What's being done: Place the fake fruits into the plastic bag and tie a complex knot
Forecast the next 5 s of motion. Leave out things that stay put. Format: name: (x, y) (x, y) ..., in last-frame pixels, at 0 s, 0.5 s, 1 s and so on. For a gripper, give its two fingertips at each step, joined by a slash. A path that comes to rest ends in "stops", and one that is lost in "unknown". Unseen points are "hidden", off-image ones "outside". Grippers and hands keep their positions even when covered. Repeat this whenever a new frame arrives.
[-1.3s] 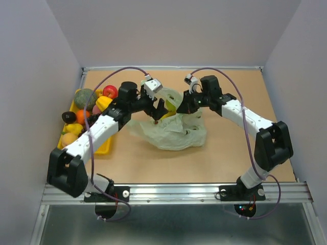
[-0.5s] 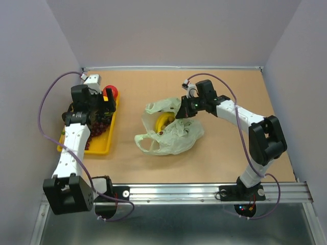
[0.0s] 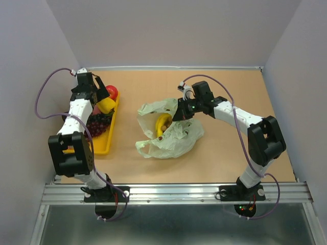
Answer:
yellow bell pepper: (106, 105) (105, 106) (105, 107) (108, 112) (136, 126) (154, 116) (160, 108) (164, 112) (168, 116) stops
robot's left gripper: (89, 102)/(104, 95) (96, 105)/(110, 97) (94, 105)/(105, 97) (97, 111)/(109, 104) (133, 127)/(143, 120) (152, 113)/(161, 106) (147, 106)/(159, 98) (142, 107)/(157, 104) (105, 103)/(121, 104) (95, 78)/(111, 79) (102, 89)/(117, 90)

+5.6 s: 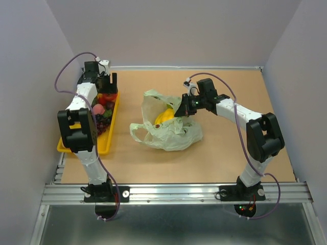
red apple: (110, 93) (135, 109) (154, 114) (152, 110) (147, 122) stops
red-yellow pear: (103, 99) hidden hidden (103, 99) hidden (103, 99) (103, 99) (103, 99) (103, 99) (103, 99) (111, 103)
robot's left gripper: (104, 90)/(117, 91) (121, 108)/(132, 112) (152, 108)/(162, 115) (150, 94)/(163, 100) (106, 105)/(119, 110) (84, 93)/(96, 95) (96, 86)/(105, 88) (94, 87)/(101, 88) (98, 89)/(103, 91) (102, 92)/(102, 92) (101, 81)/(101, 81)

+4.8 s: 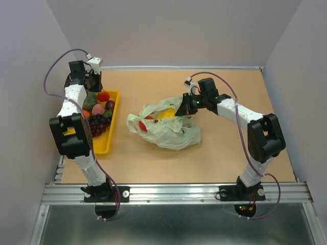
red-yellow pear: (103, 95) (119, 111) (136, 114) (154, 107) (158, 108) (152, 115) (151, 115) (152, 115) (153, 116) (153, 116) (150, 116)
robot's left gripper: (102, 87)/(102, 87) (108, 92)/(108, 92) (139, 120)/(139, 120) (156, 100)/(156, 100) (157, 94)/(162, 97) (134, 95)/(144, 104) (128, 98)/(137, 109) (143, 101)/(148, 115) (138, 105)/(144, 118) (138, 100)/(145, 112) (104, 91)/(118, 98)
robot's right gripper: (176, 114)/(176, 114) (175, 115)/(175, 115) (171, 119)/(171, 119) (172, 124)/(172, 124) (176, 119)/(176, 119) (176, 119)/(176, 119) (177, 119)/(177, 119) (177, 119)/(177, 119) (179, 119)/(179, 119) (178, 118)/(184, 115) (165, 92)/(174, 79)

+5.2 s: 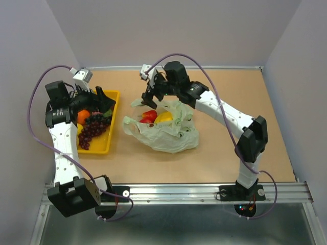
light green plastic bag: (164, 126) (164, 126) (164, 126) (158, 118) (162, 102) (171, 103) (172, 113) (173, 123) (174, 127) stops
yellow bell pepper: (165, 119) (165, 119) (165, 119) hidden (169, 91) hidden hidden hidden hidden (190, 133) (190, 133)
red apple: (146, 125) (146, 125) (146, 125) hidden (155, 85) hidden hidden (203, 130) hidden hidden (161, 139)
red-yellow pear: (150, 115) (150, 115) (150, 115) (153, 106) hidden hidden hidden hidden hidden hidden hidden
yellow bananas: (159, 120) (159, 120) (159, 120) hidden hidden hidden hidden (196, 124) (194, 126) (192, 128) (192, 128)
robot's left gripper: (102, 98)/(115, 101) (103, 107)/(116, 112) (119, 115)/(128, 122) (133, 121)/(133, 121) (128, 56)/(128, 56) (134, 106)/(134, 106) (124, 93)/(134, 111) (166, 79)/(173, 97) (181, 106)/(183, 114) (172, 101)/(177, 115) (173, 110)/(176, 120)
robot's right gripper: (142, 101)/(148, 84) (136, 106)/(138, 97) (137, 97)/(137, 97) (141, 91)/(141, 91) (183, 47)/(183, 47) (201, 96)/(201, 96) (206, 103)/(206, 103) (209, 106)/(209, 106) (211, 108)/(211, 108) (208, 105)/(208, 105) (210, 105)/(210, 105)

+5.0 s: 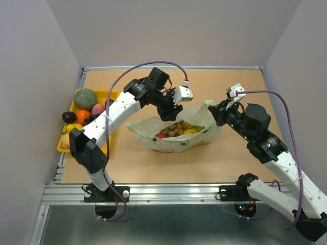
light green plastic bag: (175, 129) (180, 133) (181, 133) (181, 131) (180, 130) (174, 128) (170, 124) (169, 123) (165, 124) (169, 116) (172, 112)
red apple: (161, 139) (162, 145) (163, 146) hidden hidden hidden hidden hidden hidden hidden hidden
brown longan bunch with leaves: (176, 129) (176, 136) (174, 138) hidden hidden hidden hidden hidden hidden hidden hidden
robot's left gripper: (173, 110)/(176, 120) (178, 122)/(178, 122) (182, 127)/(183, 136) (180, 127)/(187, 138) (184, 126)/(190, 136) (178, 126)/(178, 126) (171, 117)/(171, 117) (169, 117)/(169, 117) (168, 120)/(168, 120) (171, 112)/(171, 112) (177, 106)/(177, 107)
robot's right gripper: (210, 105)/(210, 105) (209, 101)/(209, 101) (209, 95)/(209, 95) (210, 94)/(210, 94) (213, 92)/(213, 92) (203, 97)/(220, 93) (202, 121)/(216, 106) (194, 139)/(204, 124) (184, 127)/(194, 111) (189, 106)/(189, 106) (201, 94)/(201, 94)

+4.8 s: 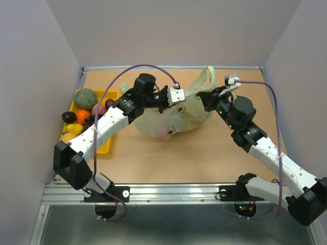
light green plastic bag: (172, 110) (172, 114) (172, 117) (172, 119) (172, 121) (173, 124) (174, 125) (175, 125) (177, 124) (179, 122) (182, 122)
robot's left gripper: (178, 102)/(178, 102) (174, 83)/(181, 101) (193, 76)/(201, 84) (200, 82)/(206, 86) (202, 83)/(202, 83) (197, 84)/(197, 84) (194, 88)/(194, 88) (200, 88)/(200, 88) (203, 87)/(203, 87) (176, 52)/(183, 61) (179, 81)/(187, 97)
robot's right gripper: (202, 90)/(202, 90) (202, 100)/(202, 100) (199, 101)/(199, 101) (197, 102)/(197, 102) (193, 107)/(198, 104) (188, 118)/(201, 106) (194, 104)/(202, 91) (189, 104)/(194, 92) (189, 100)/(189, 100) (195, 99)/(195, 99) (197, 100)/(197, 100)

